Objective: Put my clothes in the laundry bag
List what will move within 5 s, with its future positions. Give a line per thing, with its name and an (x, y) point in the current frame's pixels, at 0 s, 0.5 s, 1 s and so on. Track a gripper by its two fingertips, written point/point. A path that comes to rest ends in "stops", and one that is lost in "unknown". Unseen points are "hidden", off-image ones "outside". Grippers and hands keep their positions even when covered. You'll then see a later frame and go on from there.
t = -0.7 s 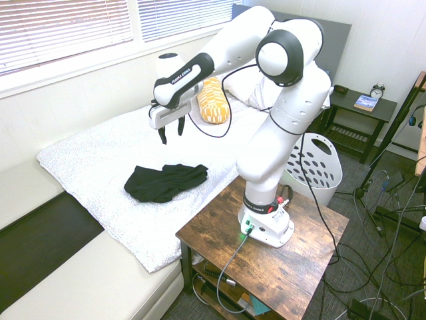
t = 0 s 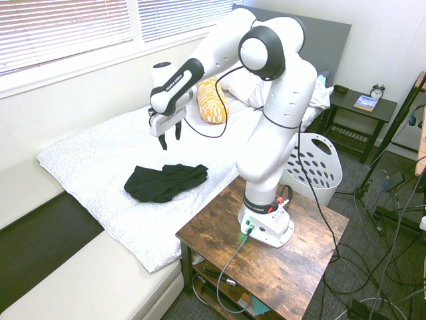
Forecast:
black garment: (164, 182) (164, 182) (164, 182) (164, 182) (164, 182) (164, 183) (164, 183) (164, 182) (164, 173) (164, 157) (182, 127)
robot gripper: (166, 150)/(178, 140) (162, 163)/(172, 152) (159, 176)/(165, 164) (157, 183)/(162, 171) (156, 188)/(161, 176) (156, 187)/(159, 180) (156, 185)/(158, 182) (157, 181)/(158, 179) (156, 155)/(158, 153) (159, 122)/(160, 120) (180, 86)/(182, 84)

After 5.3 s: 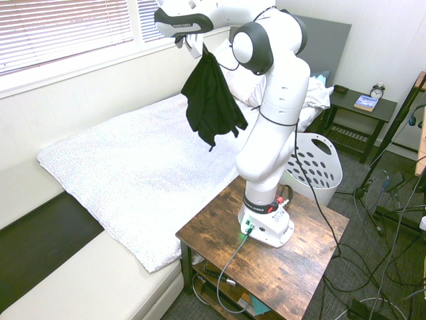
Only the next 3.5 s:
black garment: (211, 102) (255, 106) (300, 111) (310, 152) (306, 161) hidden hidden hidden
robot gripper: (206, 55)/(208, 53) (247, 67)/(249, 65) (287, 78)/(289, 76) (303, 120)/(305, 118) (293, 132)/(301, 125) (264, 137)/(269, 127) (231, 141)/(235, 128) (173, 141)/(185, 130)

